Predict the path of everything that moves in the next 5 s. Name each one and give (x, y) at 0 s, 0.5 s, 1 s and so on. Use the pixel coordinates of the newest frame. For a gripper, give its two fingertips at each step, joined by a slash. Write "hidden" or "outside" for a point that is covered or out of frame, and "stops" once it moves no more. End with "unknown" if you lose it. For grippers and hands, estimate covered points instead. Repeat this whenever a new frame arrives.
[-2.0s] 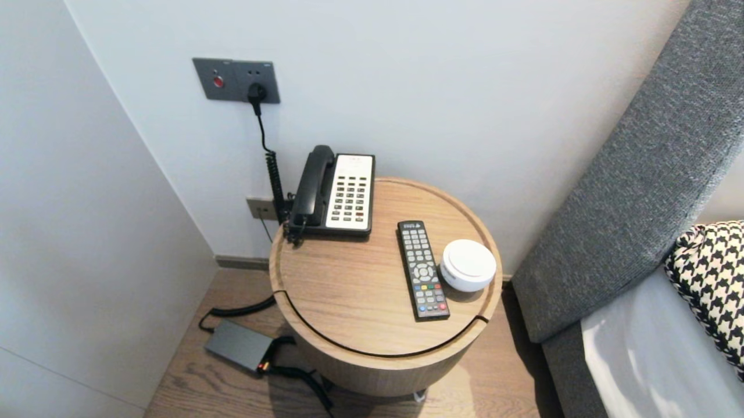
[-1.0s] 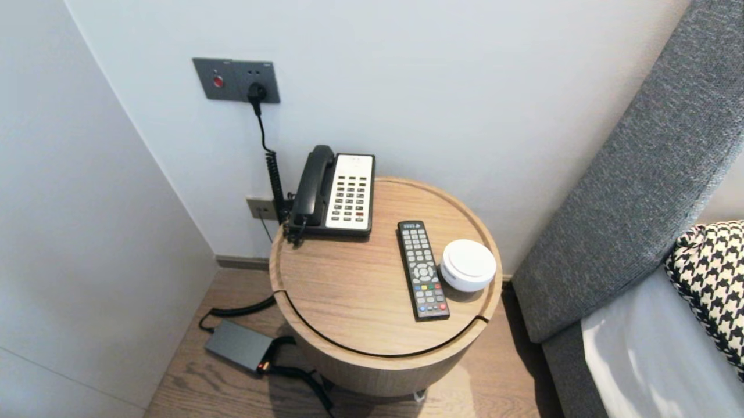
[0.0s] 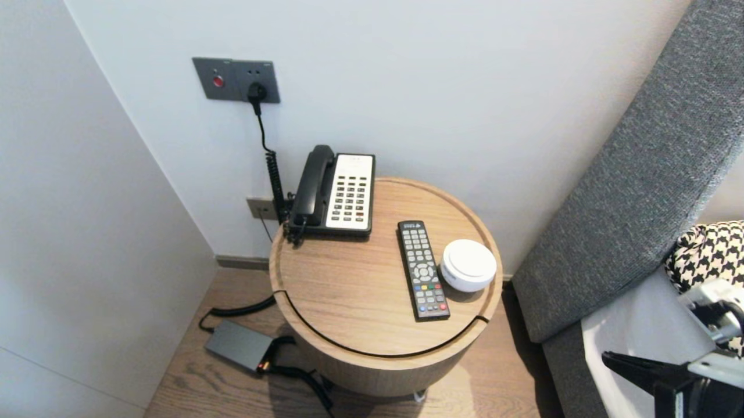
wooden nightstand drawer: (379, 346) (379, 346) (379, 346) (379, 346) (378, 349) (378, 354) (378, 356) (378, 356) (376, 366) (373, 377) (370, 384)
robot's right gripper: (600, 354)/(602, 354) (509, 312)/(511, 312) (471, 320)/(473, 320) (466, 329)/(468, 329) (467, 337)/(469, 337) (473, 347)/(475, 346) (477, 350)/(480, 350) (465, 331)/(467, 331) (462, 345)/(464, 345) (471, 365)/(473, 364) (475, 388)/(477, 387)

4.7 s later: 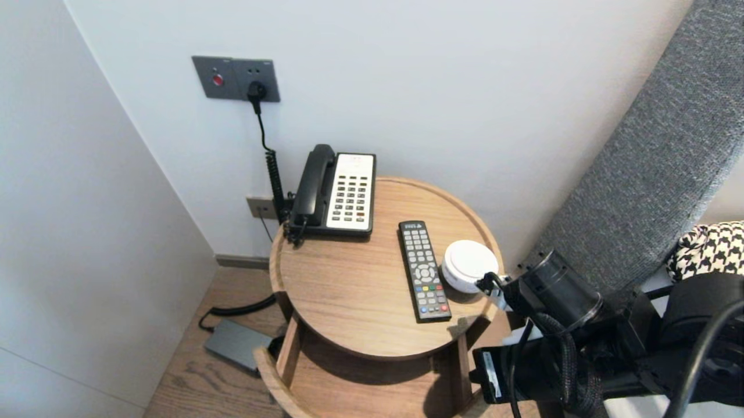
wooden nightstand drawer: (371, 382) (370, 386) (368, 391) (367, 394) (367, 394) (367, 394) (367, 395) (366, 402) stops
robot's right gripper: (474, 377)/(476, 377) (477, 397)/(479, 397) (484, 415)/(486, 415) outside (465, 380)/(467, 380) (458, 408)/(460, 408) outside outside outside outside (460, 275)/(462, 275)

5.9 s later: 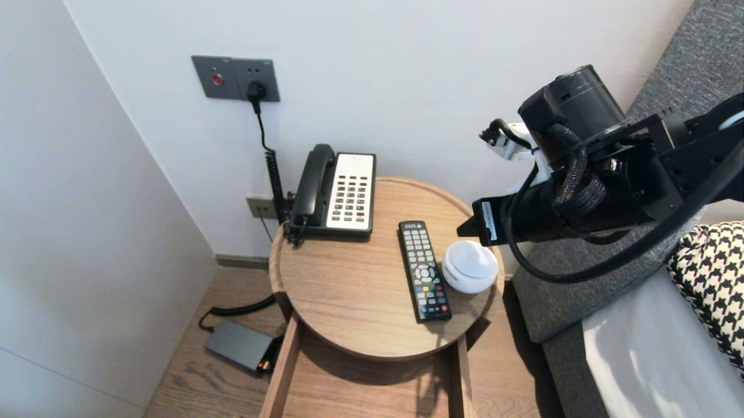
round white device: (468, 266) (468, 266) (468, 266) (468, 266) (468, 266) (468, 266) (468, 266) (468, 266) (468, 266) (469, 264) (471, 243)
robot's right gripper: (459, 233)/(495, 227) (460, 249)/(515, 238) (447, 256)/(509, 246) (441, 264)/(504, 252) (439, 272)/(502, 259) (440, 278)/(502, 265) (437, 279)/(499, 267) (431, 270)/(492, 260) (435, 273)/(493, 264) (442, 271)/(489, 263) (441, 246)/(491, 244)

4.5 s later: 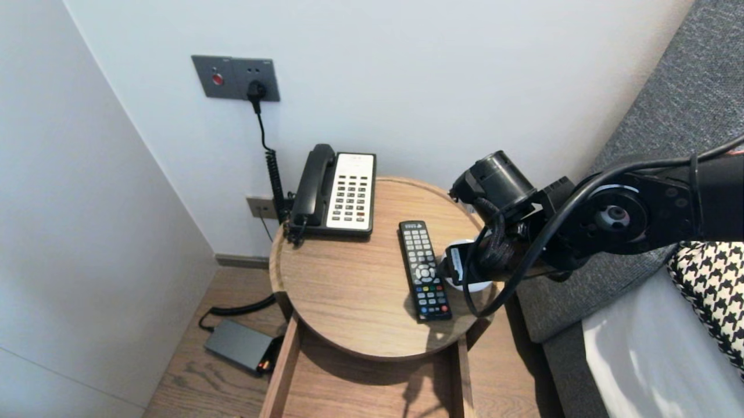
round white device: (468, 266) (471, 244) hidden hidden hidden hidden hidden hidden hidden hidden hidden
robot's right gripper: (442, 271)/(489, 263) (441, 246)/(492, 244) (407, 311)/(462, 293) outside/(443, 402) outside outside outside/(399, 414) outside/(399, 411) outside/(409, 405) outside/(421, 404) outside/(425, 408)

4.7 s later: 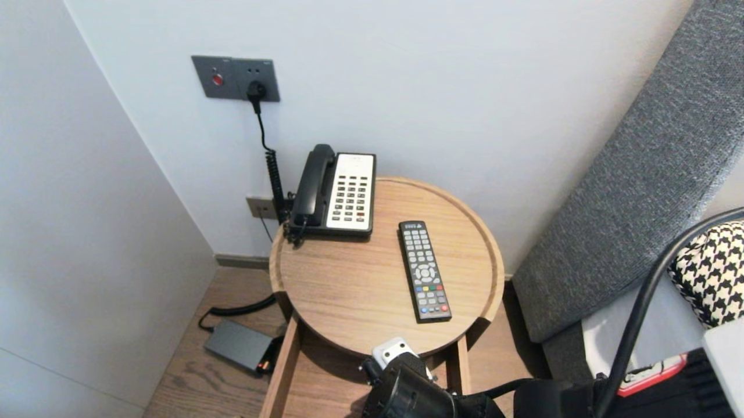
robot's right gripper: outside/(423, 404) outside/(424, 408) outside/(418, 407) outside/(425, 410) outside/(426, 409) outside/(425, 409) outside/(429, 404) outside/(436, 394) (406, 415)/(470, 371) (447, 306)/(473, 297) (433, 249)/(435, 249)

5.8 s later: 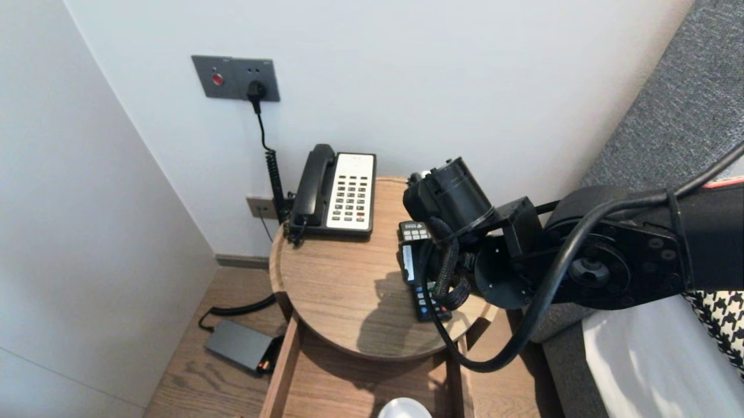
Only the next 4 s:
black remote control: (423, 271) (423, 271) (423, 271) (423, 271) (420, 272) (410, 280) (369, 344) (330, 407) hidden
robot's right gripper: (399, 255)/(446, 248) (389, 265)/(444, 258) (387, 264)/(444, 258) (395, 264)/(437, 259) (405, 269)/(434, 266) (391, 265)/(420, 261) (333, 334)/(369, 320) outside outside

